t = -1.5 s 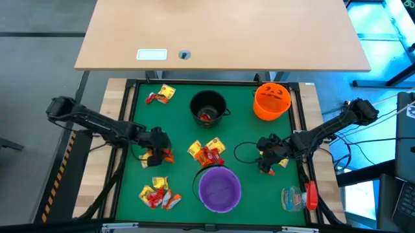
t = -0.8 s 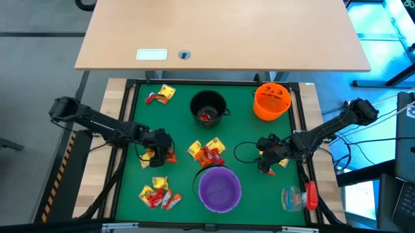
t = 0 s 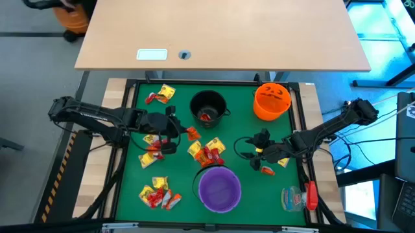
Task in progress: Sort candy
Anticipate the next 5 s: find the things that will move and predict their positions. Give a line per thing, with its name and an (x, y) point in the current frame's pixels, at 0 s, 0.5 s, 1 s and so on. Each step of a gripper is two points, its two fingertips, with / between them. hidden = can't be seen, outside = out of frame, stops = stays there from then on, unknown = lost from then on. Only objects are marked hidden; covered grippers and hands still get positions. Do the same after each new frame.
orange square candy packet: (193, 133) (200, 132) (208, 131) (210, 132) (210, 130) (209, 127) stops
robot's left gripper: (189, 130)/(189, 130) (197, 126)/(197, 126) (204, 129)/(204, 129) (207, 130)/(207, 130) (206, 126)/(206, 126) stops
robot's right gripper: (240, 153)/(245, 142) (233, 139)/(239, 129) (228, 130)/(233, 120) (220, 130)/(226, 120) (213, 132)/(216, 122) (212, 132)/(216, 123) (213, 129)/(218, 120) (212, 129)/(217, 121) (209, 130)/(213, 124) (209, 130)/(211, 125) (210, 130)/(210, 128)

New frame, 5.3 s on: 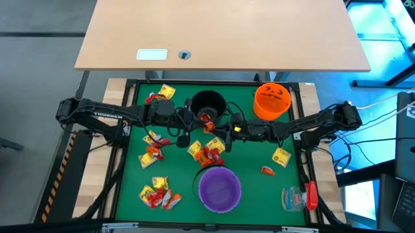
orange square candy packet: (209, 126) (210, 125) (211, 124) (239, 111) (266, 103) (267, 107) stops
robot's left gripper: (208, 126)/(208, 126) (204, 118)/(204, 125) (190, 111)/(190, 119) (181, 111)/(181, 118) (177, 112)/(178, 119) (177, 111)/(178, 118) (177, 107)/(178, 114) (177, 107)/(178, 114) (177, 109)/(178, 115) (178, 112)/(178, 119) (177, 122)/(177, 129)
robot's right gripper: (210, 130)/(210, 129) (210, 130)/(210, 129) (213, 126)/(213, 125) (244, 110)/(244, 109) (272, 100)/(273, 100) (276, 101)/(281, 100) (277, 94)/(285, 93) (276, 91)/(283, 90) (266, 104)/(271, 100) (259, 116)/(264, 110) (254, 129)/(258, 122)

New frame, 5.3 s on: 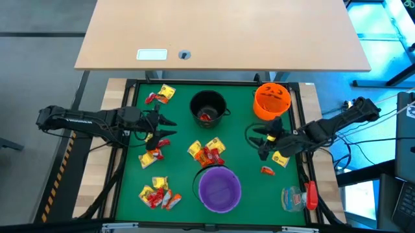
robot's left gripper: (177, 126)/(176, 132) (176, 126)/(176, 133) (175, 128)/(175, 134) (167, 134)/(168, 139) (161, 144)/(162, 149) (157, 146)/(158, 152) (149, 151)/(149, 157) (151, 154)/(151, 161) (151, 154)/(151, 163) (151, 153)/(151, 159) (154, 149)/(154, 149)
robot's right gripper: (249, 138)/(253, 131) (245, 139)/(249, 132) (245, 140)/(249, 132) (245, 144)/(249, 137) stops

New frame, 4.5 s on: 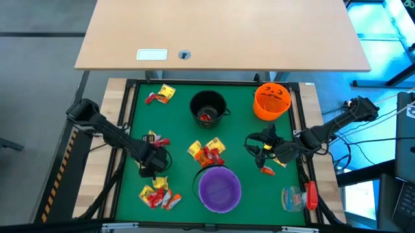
orange and white wrapped candy: hidden hidden hidden (208, 139) (216, 138) (219, 139) (221, 132) (225, 121) (250, 100) (263, 97) (263, 101)
robot's left gripper: (151, 153)/(151, 159) (154, 149)/(154, 149) (188, 151)/(188, 151) (204, 141)/(204, 141) (211, 138)/(211, 138) (214, 141)/(214, 141) (215, 139)/(214, 141) (197, 118)/(197, 126) (184, 116)/(184, 124) (185, 118)/(185, 125) (185, 120)/(185, 127)
robot's right gripper: (244, 145)/(247, 137) (244, 145)/(247, 137) (241, 144)/(244, 136) (222, 139)/(224, 128) (213, 145)/(215, 128) (213, 145)/(214, 133) (213, 141)/(214, 139) (220, 125)/(220, 123) (248, 101)/(249, 99) (276, 95)/(278, 94) (275, 97)/(283, 94)

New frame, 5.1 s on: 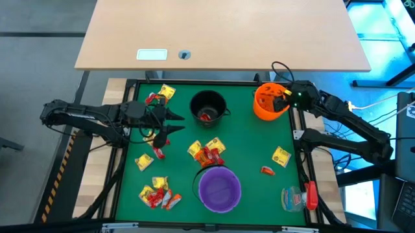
robot's left gripper: (185, 120)/(185, 128) (186, 119)/(185, 126) (186, 117)/(186, 125) (186, 116)/(186, 124) (186, 116)/(186, 124) (188, 117)/(188, 125) (189, 118)/(189, 126) (186, 127)/(186, 135) (170, 152)/(169, 159) (162, 176)/(160, 183) (164, 174)/(162, 185)
robot's right gripper: (275, 97)/(283, 94) (272, 95)/(279, 92) (272, 96)/(276, 94) (263, 107)/(267, 102) (251, 122)/(255, 115) (246, 132)/(250, 125) (244, 134)/(248, 127) (247, 142)/(250, 133) stops

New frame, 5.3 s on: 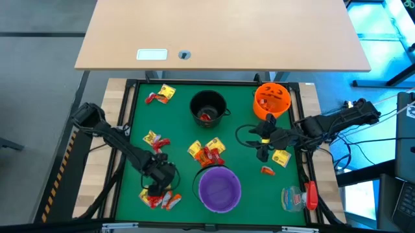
yellow candy packet: (163, 183) (166, 175) (186, 167) (204, 179) (218, 191) (222, 195) stops
robot's left gripper: (166, 174)/(165, 182) (167, 171)/(167, 171) (190, 164)/(190, 164) (210, 181)/(210, 181) (216, 167)/(213, 176) (191, 145)/(189, 154) (187, 137)/(186, 147) (189, 134)/(188, 143) (191, 122)/(191, 132) (191, 123)/(191, 132) (184, 128)/(183, 136)
robot's right gripper: (246, 142)/(249, 133) (246, 142)/(249, 133) (246, 141)/(249, 132) (245, 140)/(249, 131) (245, 140)/(249, 131) (243, 140)/(247, 131) (240, 144)/(244, 137) (241, 146)/(245, 138) (248, 148)/(252, 140) (256, 144)/(259, 137) (257, 147)/(261, 141)

